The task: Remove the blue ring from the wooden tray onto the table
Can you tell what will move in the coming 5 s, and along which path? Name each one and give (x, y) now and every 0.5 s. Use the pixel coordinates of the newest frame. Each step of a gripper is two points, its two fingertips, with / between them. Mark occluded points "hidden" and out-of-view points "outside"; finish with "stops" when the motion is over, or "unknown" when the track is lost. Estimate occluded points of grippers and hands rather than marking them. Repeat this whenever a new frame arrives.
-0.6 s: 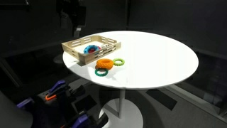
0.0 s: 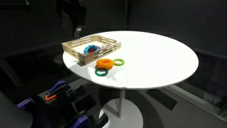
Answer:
blue ring: (92, 50) (92, 50) (92, 50) (92, 50) (92, 50) (92, 50) (92, 50) (91, 50) (91, 50) (91, 47) (95, 40)
gripper: (74, 37)/(63, 29) (82, 32)/(70, 25) (90, 29)/(78, 24) (94, 34)/(83, 30) (95, 36)/(83, 32) (96, 41)/(85, 36) (93, 45)/(83, 41) (91, 49)/(82, 45) (90, 53)/(84, 50) (89, 48)/(85, 46) (92, 41)/(88, 39)

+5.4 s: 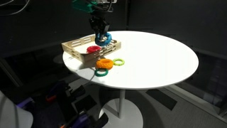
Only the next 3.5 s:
blue ring: (103, 39) (109, 45) (107, 53) (106, 55) (105, 57) stops
gripper: (101, 40)/(97, 39) (107, 46)/(104, 44) (104, 54)/(101, 52) (102, 57)/(99, 55) (105, 57)/(96, 51) (104, 47)/(95, 42) (103, 30)/(92, 26) (103, 15)/(91, 14)

